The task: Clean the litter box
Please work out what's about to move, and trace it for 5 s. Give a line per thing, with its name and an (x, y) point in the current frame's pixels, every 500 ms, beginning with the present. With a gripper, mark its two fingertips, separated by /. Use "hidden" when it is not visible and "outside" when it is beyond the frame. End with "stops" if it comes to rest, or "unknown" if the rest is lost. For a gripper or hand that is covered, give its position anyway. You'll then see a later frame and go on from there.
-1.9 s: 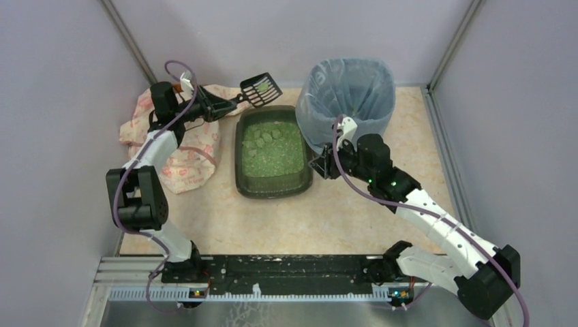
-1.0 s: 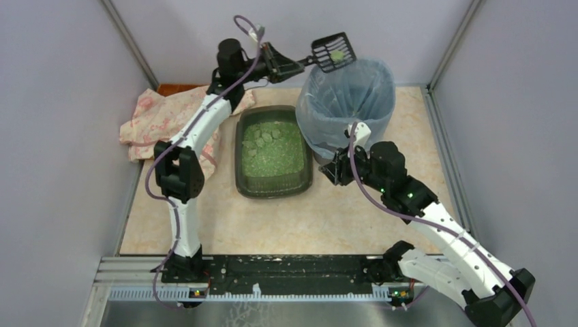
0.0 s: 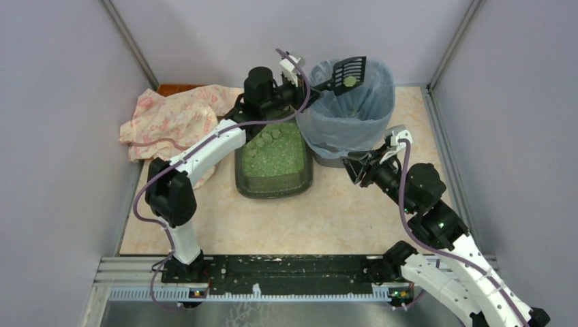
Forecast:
black slotted litter scoop: (344, 77) (347, 74) (346, 75) (327, 55) (262, 60) (255, 104) (259, 136) (264, 146) (261, 150) (264, 145) (268, 144)
robot's left gripper: (320, 92)/(322, 93) (323, 93)/(325, 95) (330, 99)/(332, 101) (312, 83)/(314, 85) (238, 77)/(241, 77) (246, 120)/(248, 119) (249, 142)/(252, 141) (262, 145)/(265, 144) (254, 159)/(255, 157) (262, 152)/(263, 149) (269, 144)/(270, 142)
robot's right gripper: (341, 155)/(348, 152) (338, 157)/(345, 154) (335, 157)/(341, 154) (333, 158)/(340, 154) (334, 161)/(340, 158) (333, 164)/(340, 161) (332, 164)/(339, 161) (331, 163)/(338, 160) (331, 165)/(338, 161) (332, 164)/(339, 160) (335, 162)/(342, 159)

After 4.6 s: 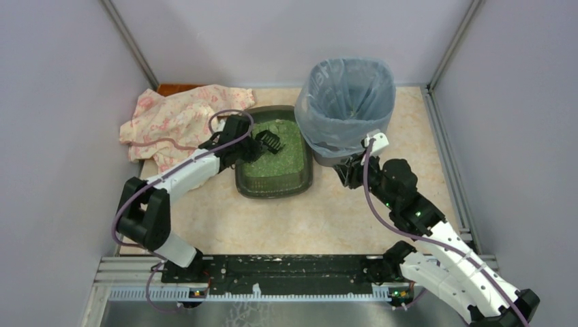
black slotted litter scoop: (266, 143) (268, 144) (271, 145) (275, 143) (271, 139) (261, 134) (262, 132) (268, 132) (266, 130) (259, 116) (259, 86)
oblong green litter clump: (269, 136) (271, 134) (272, 133) (277, 132) (274, 127) (264, 121) (265, 120) (270, 120) (267, 121) (261, 109) (260, 77)
robot's left gripper: (264, 150)/(265, 148) (271, 144)/(272, 141) (265, 155)/(266, 153) (266, 157)/(267, 156) (257, 155)/(257, 154) (246, 149)/(247, 148) (248, 155)/(248, 153) (252, 149)/(252, 148) (256, 151)/(256, 150) (246, 131)/(247, 129) (247, 106)/(247, 104)

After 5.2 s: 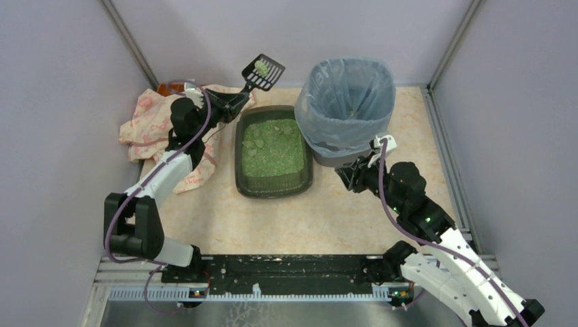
black slotted litter scoop: (260, 76) (274, 64) (291, 56) (308, 58) (326, 68) (341, 81) (343, 79) (348, 82) (314, 85) (278, 87) (261, 117)
oblong green litter clump: (261, 68) (275, 55) (293, 47) (311, 50) (330, 61) (352, 85) (354, 83) hidden hidden hidden hidden
robot's left gripper: (248, 96)/(248, 94) (260, 86)/(260, 84) (276, 78)/(277, 76) (293, 75)/(294, 74) (306, 86)/(307, 86) (318, 97)/(320, 98) (318, 96)/(320, 98) (320, 99)/(322, 102) (314, 94)/(315, 96) (250, 80)/(252, 79) (248, 137)/(250, 136)
robot's right gripper: (336, 167)/(343, 164) (340, 169)/(347, 166) (340, 168)/(347, 166) (340, 168)/(347, 166) (336, 170)/(343, 167) (332, 172)/(338, 169) (332, 174)/(339, 172) (332, 176)/(339, 174) (332, 177)/(338, 175) (329, 178)/(335, 176) (328, 180)/(334, 178)

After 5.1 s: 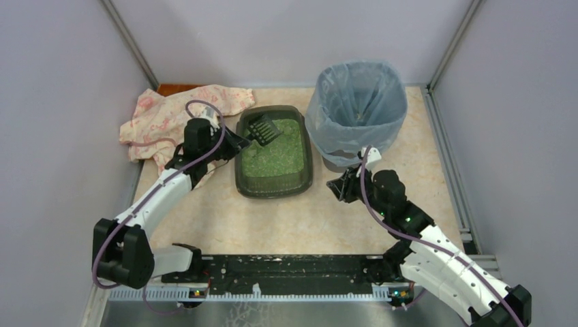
black slotted litter scoop: (261, 132) (266, 148) (270, 146) (276, 139) (280, 136) (282, 132) (283, 134) (276, 143) (269, 146) stops
round green litter clump: (287, 130) (287, 130) (287, 130) (288, 129) (290, 126) (291, 123) (290, 132) (284, 141) (278, 146) stops
robot's left gripper: (249, 144)/(251, 142) (257, 161)/(259, 159) (264, 152)/(265, 150) (270, 146)/(272, 144) (275, 146)/(276, 143) (278, 147)/(278, 145) (275, 153)/(275, 151) (266, 158)/(266, 156) (256, 159)/(257, 157) (250, 156)/(251, 155) (246, 155)/(247, 154)

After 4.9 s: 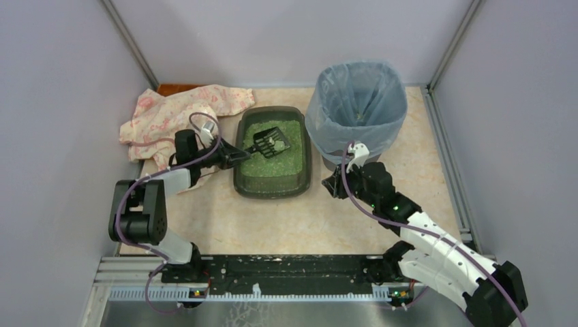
black slotted litter scoop: (267, 144) (262, 141) (261, 141) (260, 123) (268, 82) (312, 77) (347, 79) (362, 85) (361, 83) (358, 81) (338, 61)
round green litter clump: (279, 145) (274, 143) (274, 143) (273, 124) (283, 83) (327, 81) (360, 85) (369, 91) hidden hidden hidden
robot's left gripper: (249, 155)/(249, 154) (239, 154)/(239, 153) (245, 162)/(246, 160) (243, 137)/(243, 136) (250, 98)/(251, 97) (286, 75)/(287, 73) (323, 93)/(324, 93) (337, 101)/(339, 103) (331, 99)/(334, 102) (337, 104)/(339, 107) (326, 93)/(329, 95)

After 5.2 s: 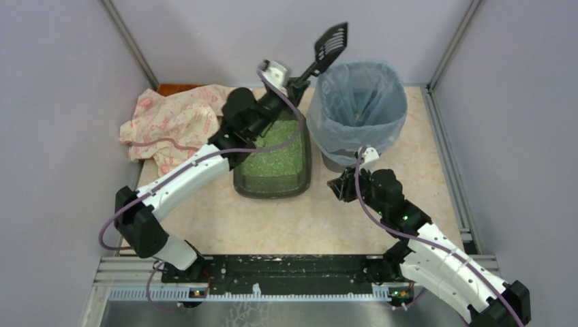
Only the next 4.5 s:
black slotted litter scoop: (327, 51) (304, 82) (282, 113) (265, 135) (269, 160) (277, 177) stops
robot's left gripper: (305, 78)/(308, 80) (263, 99)/(266, 99) (265, 135)/(266, 134) (249, 152)/(250, 151) (247, 173)/(248, 172) (251, 188)/(251, 187) (251, 188)/(251, 187) (251, 185)/(251, 184) (252, 182)/(252, 181) (251, 180)/(251, 178)
robot's right gripper: (328, 181)/(334, 179) (327, 182)/(332, 180) (322, 182)/(327, 180) (302, 178)/(307, 175) (289, 173)/(300, 168) (287, 173)/(297, 168) (290, 170)/(296, 166) (293, 168)/(293, 168) stops

